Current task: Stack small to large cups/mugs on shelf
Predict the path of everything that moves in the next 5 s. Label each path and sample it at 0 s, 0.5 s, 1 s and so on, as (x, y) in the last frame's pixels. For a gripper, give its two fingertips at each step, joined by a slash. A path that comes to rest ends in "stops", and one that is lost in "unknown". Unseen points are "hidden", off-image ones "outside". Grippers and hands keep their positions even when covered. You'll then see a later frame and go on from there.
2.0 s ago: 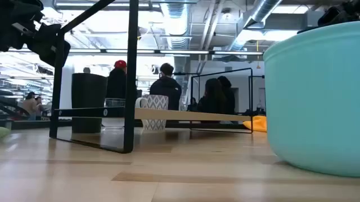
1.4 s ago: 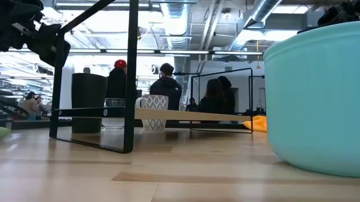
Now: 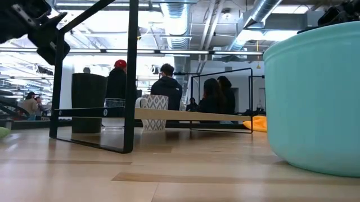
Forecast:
tall black cup: (89, 103) (89, 103) (89, 103) (89, 103) (89, 103) (89, 103) (87, 102) (82, 100) (96, 58) (102, 37) (102, 53)
robot's left gripper: (67, 5)/outside (84, 19)/(77, 2) outside outside (75, 26)/(86, 19) (75, 60)/(85, 55) (73, 82)/(82, 79) (76, 84)/(76, 84) (88, 43)/(88, 43) (96, 27)/(96, 27) (98, 49)/(98, 49)
robot's right gripper: (298, 35)/(287, 47) (296, 27)/(286, 42) (287, 23)/(282, 40) outside outside/(275, 8) (261, 1)/(265, 11) stops

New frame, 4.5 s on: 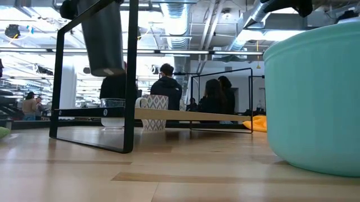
tall black cup: (102, 37) (102, 53) (102, 68) stops
robot's left gripper: (96, 27)/(96, 27) (98, 49)/(98, 49) (99, 53)/(99, 53) (98, 53)/(99, 52) (99, 51)/(99, 51) (95, 52)/(100, 48) (110, 13)/(115, 6) outside outside outside outside
robot's right gripper: (261, 1)/(264, 11) (260, 2)/(263, 12) (258, 5)/(261, 15) (258, 5)/(261, 15) (257, 4)/(262, 16) (257, 3)/(262, 17) (271, 34)/(278, 45) (328, 48)/(328, 58) (342, 75)/(345, 80) (339, 78)/(340, 79) (324, 49)/(324, 49)

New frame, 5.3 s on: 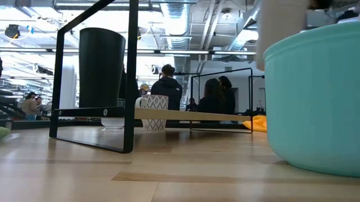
tall white cup: (281, 29) (187, 17) (159, 49) (150, 52) (143, 54) (141, 56) (138, 58) stops
robot's left gripper: outside outside outside outside outside outside outside outside outside outside (141, 51)/(148, 47)
robot's right gripper: (287, 19)/(287, 19) (200, 8)/(200, 8) (175, 32)/(175, 32) (165, 41)/(165, 41) (164, 42)/(164, 42) (163, 42)/(164, 44) (160, 39)/(164, 45) (158, 33)/(165, 43) (160, 1)/(169, 19) outside outside

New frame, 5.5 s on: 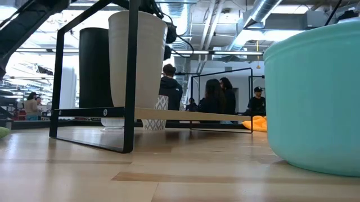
grey and white patterned mug: (153, 113) (153, 113) (153, 113) (152, 113) (152, 110) (155, 92) (159, 66) (165, 28) (179, 44) (168, 62) (156, 70)
robot's left gripper: (147, 78)/(154, 75) (147, 93)/(154, 91) (146, 100)/(151, 99) (148, 99)/(148, 99) (149, 94)/(149, 94) (150, 81)/(150, 81) (158, 54)/(159, 54) (162, 21)/(162, 20) (175, 35)/(175, 34) (167, 49)/(167, 49) (143, 57)/(143, 56)

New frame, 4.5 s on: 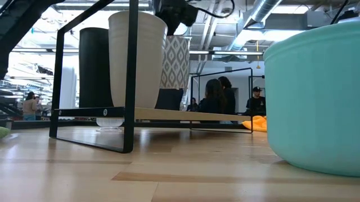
grey and white patterned mug: (168, 62) (156, 70) (146, 78) (149, 84) (151, 86) stops
robot's left gripper: (167, 49)/(167, 49) (143, 57)/(143, 56) (150, 62)/(150, 61) (150, 71)/(150, 71) (153, 73)/(153, 72) (156, 73)/(156, 72) (156, 73)/(156, 73) (156, 77)/(156, 76) (156, 77)/(156, 76) (159, 72)/(159, 68) (166, 35)/(168, 28)

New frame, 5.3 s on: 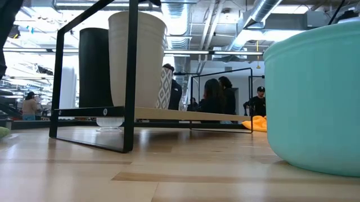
mint green mug: (325, 100) (325, 100) (325, 100) (323, 98) (301, 74) (250, 38) (213, 42) (203, 60) (193, 78) (190, 84) (188, 85)
robot's right gripper: outside outside/(270, 13) (275, 42)/(257, 62) (289, 82)/(271, 93) (281, 88)/(279, 89) (230, 34)/(230, 34) (203, 45)/(203, 45) (199, 54)/(199, 54) (196, 74)/(196, 75) (192, 81)/(193, 81) (192, 82)/(192, 83)

